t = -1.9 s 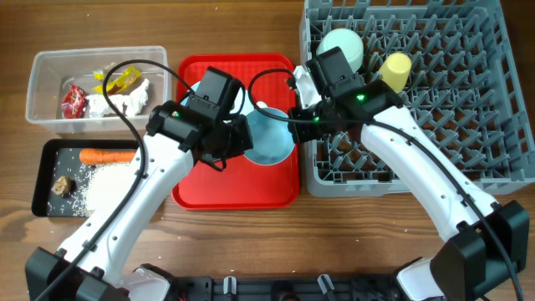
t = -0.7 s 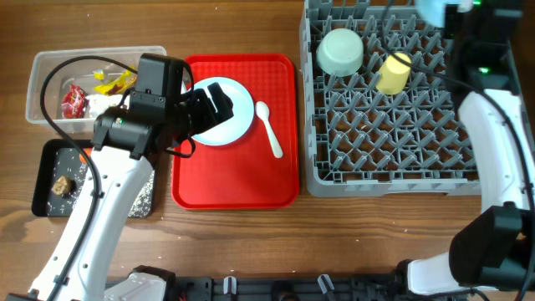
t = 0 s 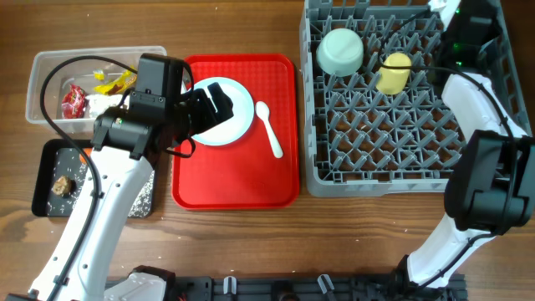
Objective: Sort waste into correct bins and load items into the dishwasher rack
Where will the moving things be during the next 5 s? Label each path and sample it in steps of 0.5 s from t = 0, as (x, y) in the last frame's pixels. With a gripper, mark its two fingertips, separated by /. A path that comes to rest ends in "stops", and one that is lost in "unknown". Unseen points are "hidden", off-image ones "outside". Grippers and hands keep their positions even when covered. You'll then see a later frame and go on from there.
light blue bowl: hidden hidden (458, 38) (441, 57) hidden (432, 66) stops
robot's left gripper: (192, 122)/(230, 102) (192, 122)/(230, 102) (192, 122)/(230, 102) (192, 122)/(230, 102) (192, 122)/(230, 102) (192, 122)/(230, 102) (192, 122)/(230, 102) (192, 122)/(230, 102) (192, 122)/(230, 102) (192, 122)/(230, 102) (153, 117)/(194, 95)
robot's right gripper: (487, 15)/(487, 15) (475, 25)/(475, 25) (462, 42)/(467, 40) (418, 54)/(438, 45) (456, 33)/(456, 33) (447, 65)/(447, 65) (443, 55)/(443, 55) (442, 61)/(443, 61) (448, 39)/(448, 39) (318, 90)/(332, 85) (276, 105)/(292, 98)

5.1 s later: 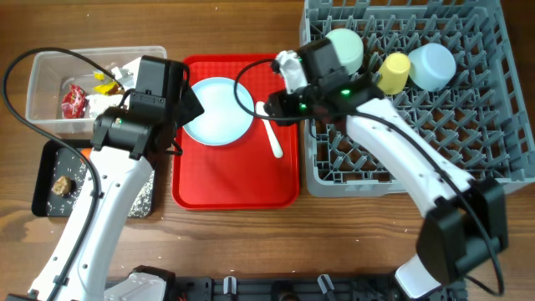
white plastic spoon: (269, 129) (269, 129) (269, 129) (269, 129) (270, 129) (271, 129) (270, 130) (275, 120) (336, 112) (352, 115) (342, 117)
robot's right gripper: (265, 108)/(281, 101) (259, 99)/(271, 93) (259, 114)/(270, 111) (256, 112)/(269, 108) (257, 112)/(268, 109) (259, 112)/(268, 110) (261, 112)/(265, 111) (265, 98)/(266, 98) (331, 83)/(332, 83) (347, 95)/(348, 95) (339, 103)/(352, 101)

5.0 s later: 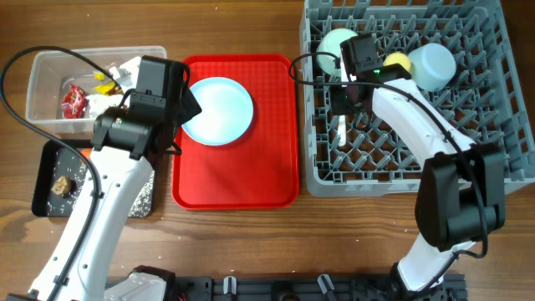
light blue plate: (218, 111) (218, 111) (218, 111) (218, 111) (218, 111) (217, 111) (214, 113) (216, 105) (275, 90) (357, 83) (387, 86)
robot's right gripper: (339, 103)/(352, 101) (338, 72)/(354, 71) (251, 97)/(275, 95) (239, 103)/(261, 101) (240, 104)/(258, 101) (242, 104)/(253, 101) (247, 102)/(247, 102) (248, 97)/(248, 96) (306, 72)/(306, 72) (426, 73)/(426, 73) (430, 58)/(431, 58)

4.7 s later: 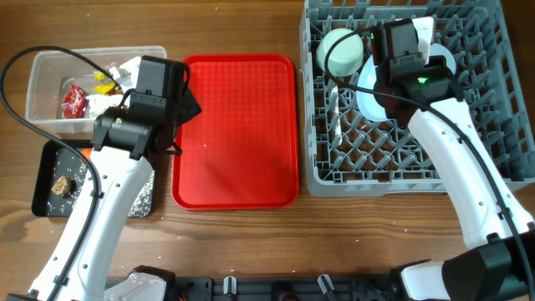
light blue plate: (386, 84) (387, 88) (386, 94) (383, 104) (385, 109) stops
robot's right gripper: (429, 70)/(429, 70) (428, 60)/(429, 60) (413, 75)/(413, 74) (382, 82)/(393, 79) (365, 71)/(406, 63) (371, 60)/(426, 53) (372, 55)/(427, 49) (395, 119)/(455, 111) (385, 149)/(431, 146) (378, 153)/(420, 152) (378, 154)/(420, 153)

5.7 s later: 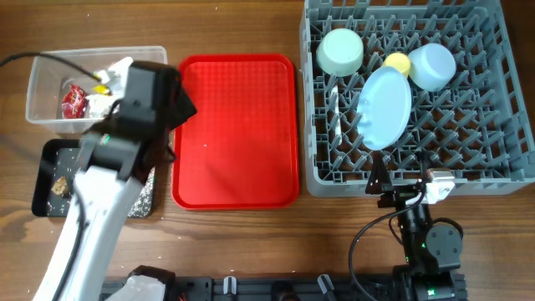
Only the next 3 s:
robot's left gripper: (131, 118)/(174, 94) (120, 126)/(159, 102) (156, 152)/(187, 142) (159, 164)/(188, 156) (141, 161)/(183, 158) (146, 160)/(189, 160) (146, 160)/(189, 160)

